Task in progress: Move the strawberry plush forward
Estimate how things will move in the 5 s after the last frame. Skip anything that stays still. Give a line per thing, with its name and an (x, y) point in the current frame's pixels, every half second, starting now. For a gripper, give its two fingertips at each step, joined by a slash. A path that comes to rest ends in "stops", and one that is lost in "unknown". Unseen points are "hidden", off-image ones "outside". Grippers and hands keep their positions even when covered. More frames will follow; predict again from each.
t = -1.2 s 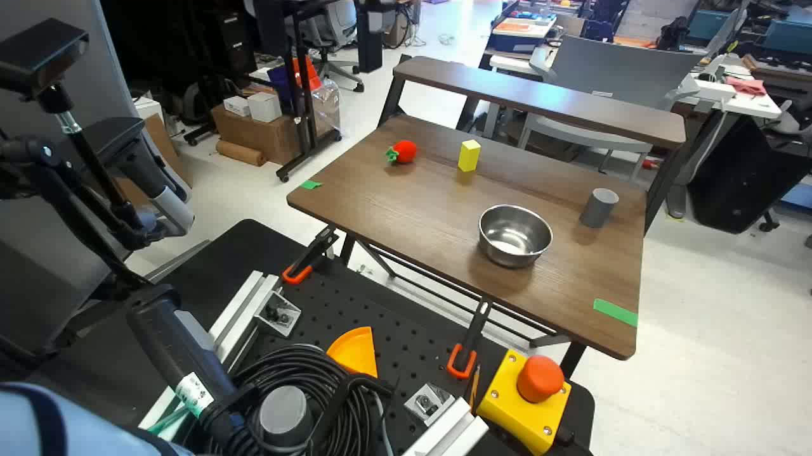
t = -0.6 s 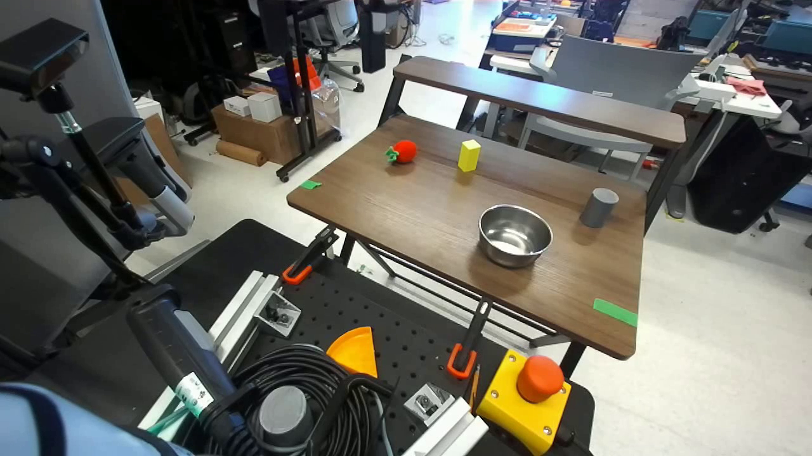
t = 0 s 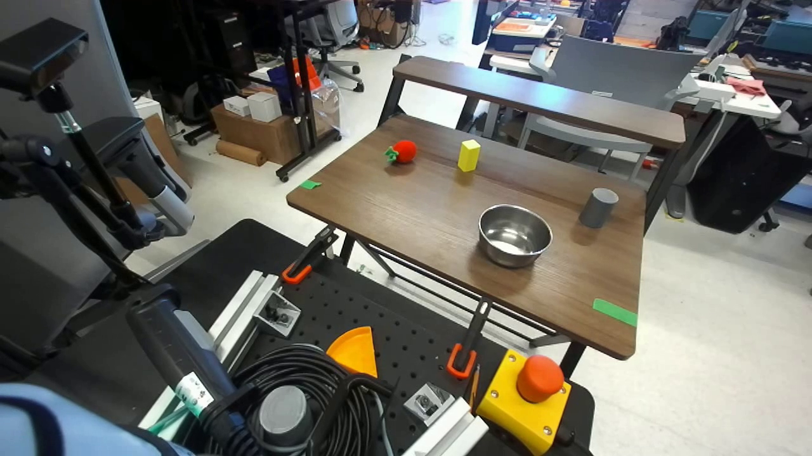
red strawberry plush: (402, 152) (402, 152) (402, 152) (402, 152) (402, 153) (401, 154) (382, 172) (364, 189) (358, 195) stops
gripper: (479, 42)/(409, 24) (456, 75)/(408, 57) (425, 109)/(387, 92) (419, 138)/(385, 121) (407, 154)/(390, 145) (400, 155)/(397, 154) (356, 148)/(353, 147) (349, 186)/(346, 185) (365, 198)/(348, 192) (345, 159)/(300, 146) (344, 154)/(295, 140)

